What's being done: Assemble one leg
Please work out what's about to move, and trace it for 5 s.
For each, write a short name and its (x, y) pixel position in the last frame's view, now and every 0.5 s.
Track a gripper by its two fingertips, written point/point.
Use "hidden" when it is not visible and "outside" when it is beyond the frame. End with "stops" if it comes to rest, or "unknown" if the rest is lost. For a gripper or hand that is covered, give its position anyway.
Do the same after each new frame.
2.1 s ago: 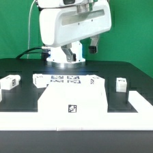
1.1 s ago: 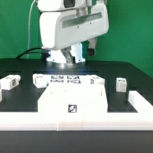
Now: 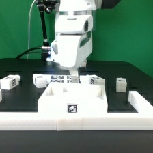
white square tabletop: (74, 98) (74, 98) (74, 98) (74, 98) (74, 98) (75, 97) (79, 99) (90, 100) (100, 102) (107, 104) (108, 104)
gripper: (75, 81)/(82, 73) (76, 83)/(79, 75) (74, 88)/(77, 81) (74, 93)/(76, 85) (75, 90)/(75, 88) (75, 89)/(75, 89) (74, 90)/(74, 90) (79, 92)/(79, 91) (91, 95)/(90, 94) (97, 96)/(96, 95) (97, 97)/(96, 94)

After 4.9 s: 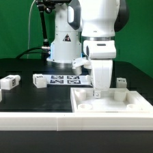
gripper: (97, 96)/(96, 95) (98, 100)/(95, 92) (98, 98)/(95, 90) (100, 81)/(100, 76) (97, 82)/(105, 78) (104, 82)/(121, 79) (106, 81)/(127, 79) (108, 81)/(130, 79) (109, 80)/(130, 79) (109, 78)/(130, 78) (110, 81)/(131, 81)

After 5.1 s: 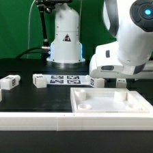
white table leg with markers: (121, 85) (121, 85) (120, 81) (120, 77) (120, 72) (120, 68) (122, 66) (124, 65) (127, 65) (129, 65) (132, 72)
gripper: (111, 82)/(132, 82) (110, 86)/(131, 86) (114, 86)/(126, 86) (116, 86)/(125, 86) (115, 65)/(124, 65) (117, 67)/(127, 66) (117, 65)/(127, 64) (122, 60)/(133, 59) (120, 60)/(131, 59) (124, 59)/(135, 58) (128, 64)/(139, 63)

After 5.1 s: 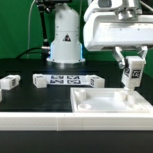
white table leg with markers: (132, 74) (135, 78) (138, 87) (137, 91) (136, 92) stops
gripper: (127, 67)/(139, 66) (129, 69)/(140, 69) (132, 80)/(144, 79) (131, 85)/(143, 84) (127, 85)/(145, 84) (123, 85)/(149, 84) (120, 81)/(147, 79) (125, 85)/(151, 81) (126, 87)/(151, 81) (126, 85)/(152, 78) (129, 83)/(151, 79)

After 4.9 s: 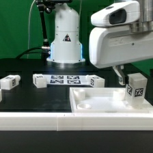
gripper: (126, 84)/outside (134, 82)/(146, 80) (131, 81)/(144, 79) (127, 80)/(141, 80) (127, 79)/(139, 80) (131, 79)/(140, 80) (129, 79)/(141, 81) (120, 81)/(148, 83) (120, 84)/(151, 83) (120, 85)/(150, 82) (128, 84)/(142, 83)

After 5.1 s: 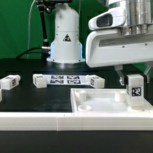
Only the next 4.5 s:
gripper: (128, 84)/(142, 83) (129, 84)/(142, 84) (133, 83)/(142, 85) (134, 83)/(142, 86) (127, 83)/(150, 86) (125, 83)/outside (123, 84)/outside (119, 86)/(148, 84) (127, 86)/(140, 85) (129, 86)/(142, 86)

